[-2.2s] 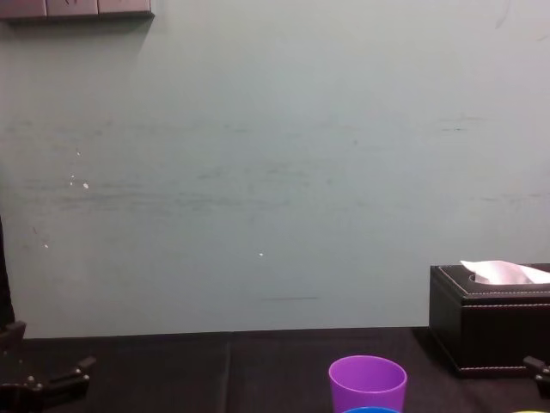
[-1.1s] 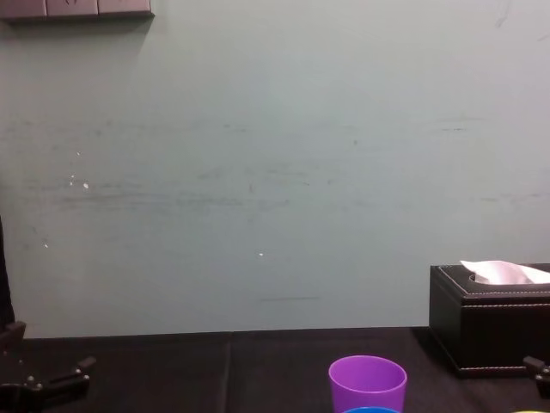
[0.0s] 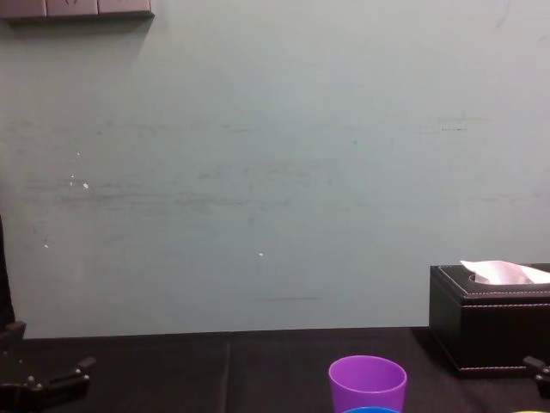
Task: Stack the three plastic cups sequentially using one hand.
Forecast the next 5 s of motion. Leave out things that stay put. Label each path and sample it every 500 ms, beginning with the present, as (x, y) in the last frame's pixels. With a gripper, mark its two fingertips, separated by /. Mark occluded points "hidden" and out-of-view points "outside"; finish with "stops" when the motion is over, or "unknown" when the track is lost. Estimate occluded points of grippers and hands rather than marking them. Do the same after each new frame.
right gripper: (527, 362)/(548, 330) (532, 345)/(548, 315) outside outside outside outside outside outside outside outside outside

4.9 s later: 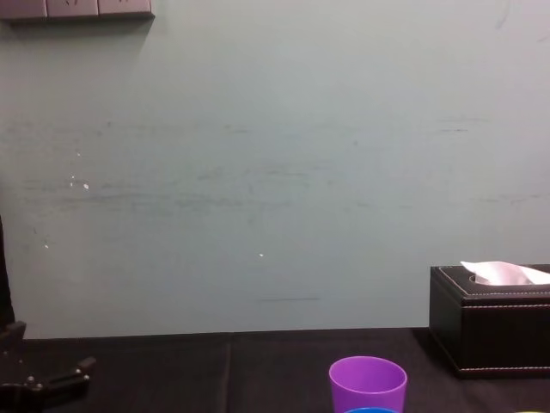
yellow plastic cup: (529, 411) (526, 409) (530, 395) (500, 315) (433, 279) (402, 286) (381, 300) (374, 315) (369, 324) (370, 324) (369, 331)
right gripper: outside outside (500, 408)/(548, 379) (462, 318)/(512, 297) (396, 277)/(443, 260) (365, 284)/(412, 267) (345, 299)/(392, 281) (339, 314)/(386, 293) (334, 324)/(380, 303) (335, 324)/(381, 303) (334, 331)/(380, 310)

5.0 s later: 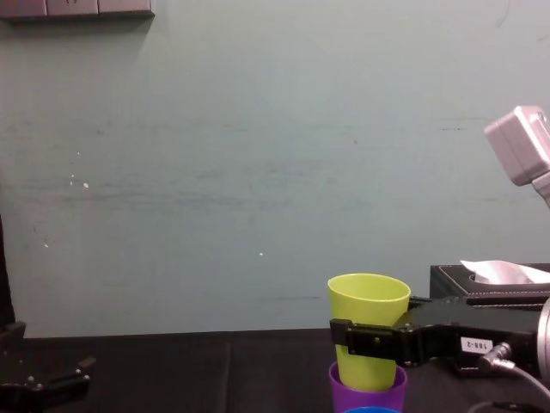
yellow plastic cup: (369, 331) (367, 344) (367, 354) (367, 392) stops
right gripper: (334, 331)/(380, 310) (334, 346)/(378, 322) (332, 347)/(380, 321) (330, 343)/(385, 314) (359, 340)/(412, 309) (398, 362)/(448, 329) outside outside outside outside outside

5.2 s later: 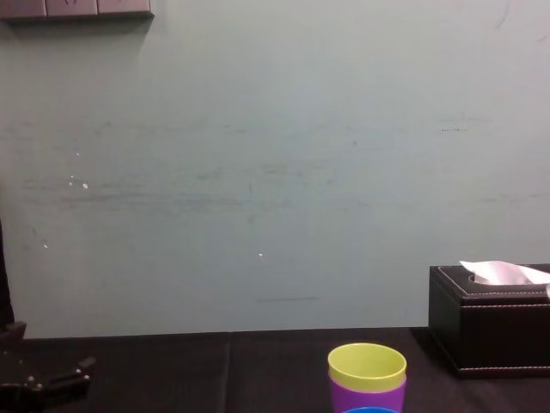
blue plastic cup: (371, 410) (371, 410) (373, 410) (372, 410) (379, 407) (387, 390) (372, 350) (367, 306) (369, 291) (369, 300) (369, 309)
right gripper: outside outside outside outside outside (351, 402)/(398, 389) (337, 361)/(385, 331) (333, 312)/(379, 288) (337, 295)/(381, 274) (338, 305)/(380, 282) (338, 315)/(380, 290)

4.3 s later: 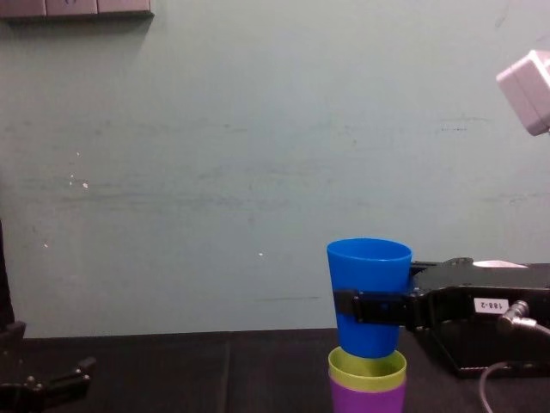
blue plastic cup: (369, 296) (369, 306) (369, 317) (368, 336) (368, 362) (368, 382) stops
right gripper: (338, 301)/(380, 279) (338, 311)/(380, 287) (338, 322)/(380, 297) (337, 339)/(380, 313) (335, 341)/(382, 310) (346, 344)/(399, 310) (415, 349)/(475, 322) (478, 368)/(529, 343) (532, 410)/(548, 379) stops

